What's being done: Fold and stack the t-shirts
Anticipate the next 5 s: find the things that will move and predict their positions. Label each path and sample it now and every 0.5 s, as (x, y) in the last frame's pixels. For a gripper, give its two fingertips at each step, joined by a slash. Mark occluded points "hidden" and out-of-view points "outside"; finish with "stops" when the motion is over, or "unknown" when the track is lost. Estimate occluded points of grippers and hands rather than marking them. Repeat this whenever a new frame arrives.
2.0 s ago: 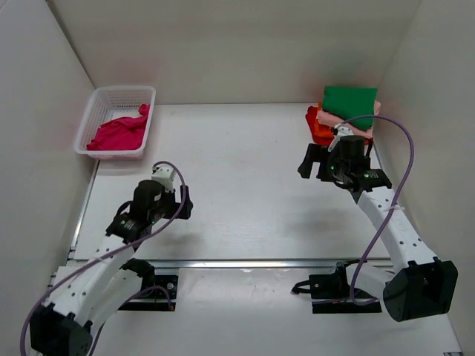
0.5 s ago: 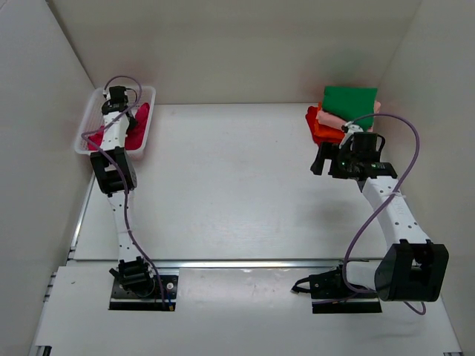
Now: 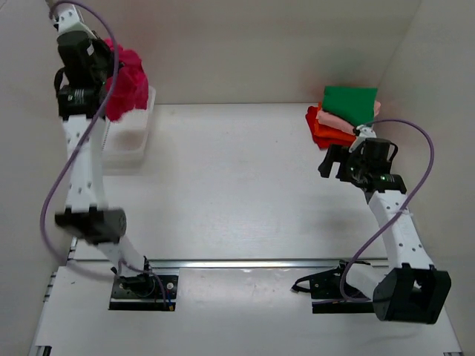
magenta t-shirt: (120, 80) (191, 137) (210, 199) (210, 199) (210, 199) (210, 199) (209, 199) (210, 183) (217, 157) (213, 179) (218, 191)
robot's left gripper: (115, 54)/(115, 54) (180, 99)/(180, 99) (193, 182)/(200, 179) (177, 208)/(186, 206) (187, 207)/(196, 206) (187, 202)/(196, 200) (188, 190)/(188, 190) (172, 165)/(172, 165) (108, 116)/(108, 116) (110, 97)/(110, 97) (148, 139)/(160, 135)
robot's right gripper: (319, 167)/(346, 171) (314, 169)/(339, 171) (285, 183)/(308, 183) (245, 215)/(265, 210) (237, 221)/(256, 215) (237, 222)/(256, 215) (239, 222)/(256, 217) (243, 222)/(245, 222) (340, 144)/(341, 144) (326, 161)/(328, 161) (316, 175)/(332, 177)

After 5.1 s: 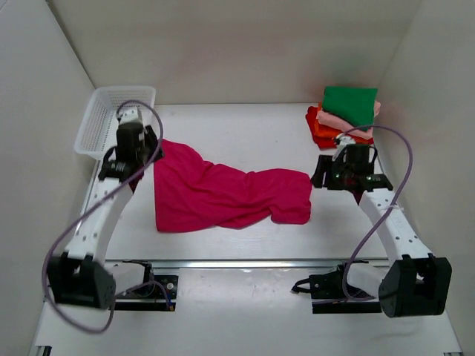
magenta t-shirt: (219, 193) (219, 193) (219, 193) (231, 166) (239, 142) (239, 167) (260, 158) (268, 137) (253, 162) (239, 135) (228, 123)
robot's left gripper: (151, 151)/(161, 147) (166, 224)/(174, 222) (167, 231)/(179, 228) (155, 153)/(155, 153) (132, 105)/(132, 105) (124, 97)/(124, 97) (148, 120)/(148, 120) (145, 87)/(145, 87) (169, 107)/(169, 107) (138, 53)/(138, 53) (172, 166)/(172, 166)
robot's right gripper: (311, 181)/(326, 182) (297, 217)/(313, 218) (289, 219)/(305, 218) (324, 156)/(325, 156) (355, 103)/(358, 103) (385, 92)/(388, 91) (357, 113)/(359, 113) (372, 91)/(375, 90) (321, 81)/(323, 80) (332, 54)/(334, 55) (316, 148)/(317, 148)

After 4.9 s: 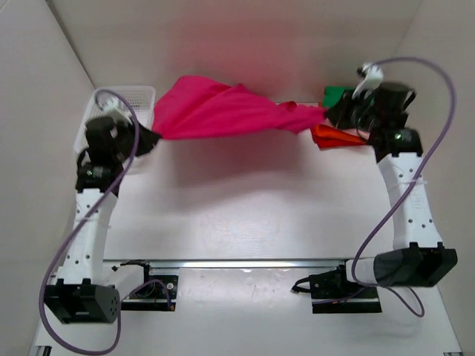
magenta t-shirt: (226, 112) (237, 186) (237, 194) (239, 170) (239, 139) (235, 176) (233, 179) (232, 178) (228, 178) stops
robot's left gripper: (161, 134)/(161, 134) (175, 196)/(175, 196) (171, 206)/(171, 206) (150, 129)/(150, 129) (162, 160)/(162, 160) (172, 202)/(172, 202) stops
robot's right gripper: (324, 114)/(326, 114) (306, 209)/(307, 209) (298, 217)/(299, 217) (338, 121)/(340, 121) (322, 148)/(324, 148) (305, 211)/(322, 215) (300, 221)/(316, 224) (290, 198)/(291, 198) (261, 216)/(273, 212) (275, 197)/(288, 196) (278, 198)/(279, 198)

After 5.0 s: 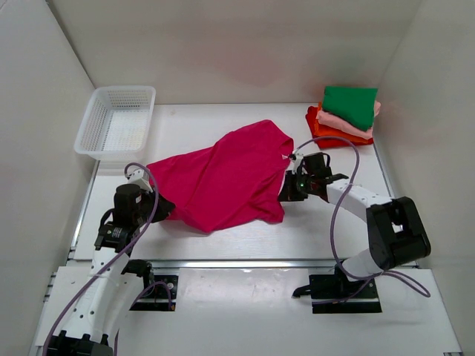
magenta t-shirt: (226, 177) (226, 177) (227, 178) (229, 179) (229, 179) (229, 179) (229, 179) (244, 155) (264, 121) (235, 163) (238, 115)
robot's left gripper: (174, 204)/(174, 204) (174, 204)/(174, 204) (175, 203)/(175, 203) (176, 204)/(176, 204) (176, 204)/(176, 204) (176, 204)/(176, 204) (176, 204)/(176, 204) (168, 181)/(168, 181) (116, 83)/(116, 83) (136, 87)/(136, 87) (132, 54)/(132, 54)
robot's right gripper: (278, 198)/(279, 198) (273, 200)/(280, 200) (305, 198)/(308, 198) (303, 205)/(320, 210) (298, 210)/(315, 211) (300, 204)/(308, 204) (297, 208)/(307, 207) (299, 167)/(301, 166) (405, 81)/(408, 80) (342, 77)/(344, 77) (338, 44)/(340, 44)

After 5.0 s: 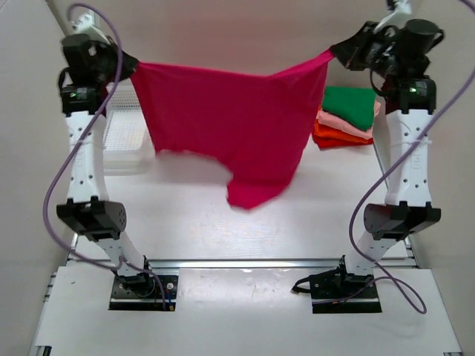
magenta t-shirt: (236, 121) (245, 113) (238, 183) (236, 198) (236, 195) (235, 193) (234, 191) stops
robot's left gripper: (136, 59)/(136, 59) (151, 126)/(151, 126) (176, 209)/(176, 209) (170, 217)/(170, 217) (164, 217)/(164, 217) (156, 217)/(156, 217) (155, 217)/(155, 217) (154, 215)/(154, 215) (154, 213)/(154, 213) (163, 206)/(163, 206) (159, 217)/(159, 217)
robot's right gripper: (333, 47)/(335, 47) (322, 106)/(323, 106) (301, 209)/(302, 209) (300, 228)/(301, 228) (301, 207)/(302, 207) (300, 195)/(302, 195) (299, 186)/(301, 186) (292, 181)/(294, 181) (288, 178)/(289, 178) stops

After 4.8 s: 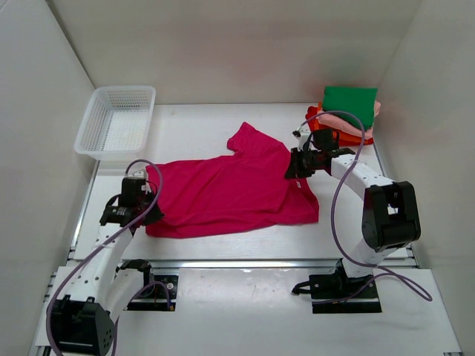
magenta t-shirt: (232, 189) (232, 189) (232, 189) (232, 187) (232, 185) (236, 184) (245, 176) stops
robot's left gripper: (161, 214)/(161, 214) (154, 212)/(155, 212) (145, 202)/(152, 201) (147, 210)/(158, 208) (160, 187)/(169, 185) (167, 178)/(174, 176) (175, 151)/(181, 149) (170, 138)/(176, 137) (163, 197)/(167, 196) (158, 198)/(166, 197) (161, 201)/(165, 200)
robot's right gripper: (285, 176)/(287, 176) (290, 174)/(291, 174) (290, 176)/(291, 176) (290, 166)/(295, 166) (282, 157)/(292, 154) (278, 167)/(287, 164) (295, 161)/(306, 160) (287, 151)/(305, 149) (287, 151)/(306, 149) (285, 162)/(302, 160) (285, 161)/(301, 159)

